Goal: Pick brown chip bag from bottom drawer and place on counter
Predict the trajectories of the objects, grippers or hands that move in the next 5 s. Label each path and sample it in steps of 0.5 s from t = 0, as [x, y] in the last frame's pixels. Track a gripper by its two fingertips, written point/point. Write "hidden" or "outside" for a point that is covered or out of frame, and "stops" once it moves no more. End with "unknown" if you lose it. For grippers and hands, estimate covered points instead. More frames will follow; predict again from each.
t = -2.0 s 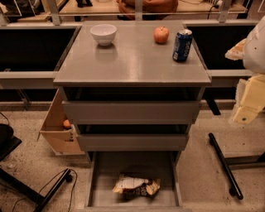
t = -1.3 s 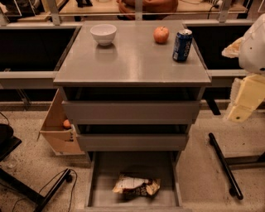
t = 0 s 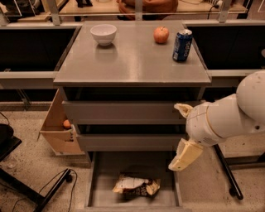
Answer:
yellow-fingered robot gripper: [175, 106]/[172, 169] [165, 116]/[163, 174] [155, 127]/[154, 179] [149, 135]/[148, 183] [149, 137]/[150, 184] [150, 140]/[151, 185] [150, 144]/[152, 185] [150, 152]/[152, 190] [150, 154]/[152, 192] [143, 163]/[145, 196] [137, 171]/[137, 198]

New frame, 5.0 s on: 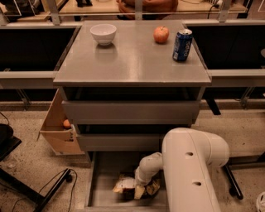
brown chip bag: [136, 185] [136, 185] [141, 181] [148, 174] [149, 163] [151, 147] [152, 122] [151, 117] [149, 100] [143, 74] [136, 49]
yellow-fingered robot gripper: [137, 171]/[137, 198] [135, 176]/[135, 193] [139, 175]/[139, 185] [144, 167]/[145, 177] [145, 155]/[148, 166] [147, 139]/[149, 150] [147, 113]/[150, 125] [147, 107]/[150, 119] [145, 89]/[148, 102] [138, 64]/[141, 77] [131, 39]/[135, 51]

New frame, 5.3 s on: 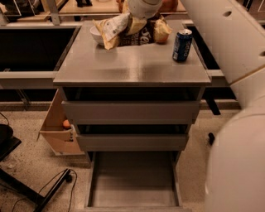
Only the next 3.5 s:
brown chip bag: [131, 31] [128, 34] [125, 36] [123, 39] [123, 44] [123, 47] stops
yellow-fingered robot gripper: [127, 22]/[130, 34] [125, 24]/[127, 36] [122, 26]/[124, 38] [120, 24]/[123, 42] [117, 16]/[126, 48] [117, 6]/[129, 50] [123, 1]/[138, 37] [129, 0]/[145, 26]

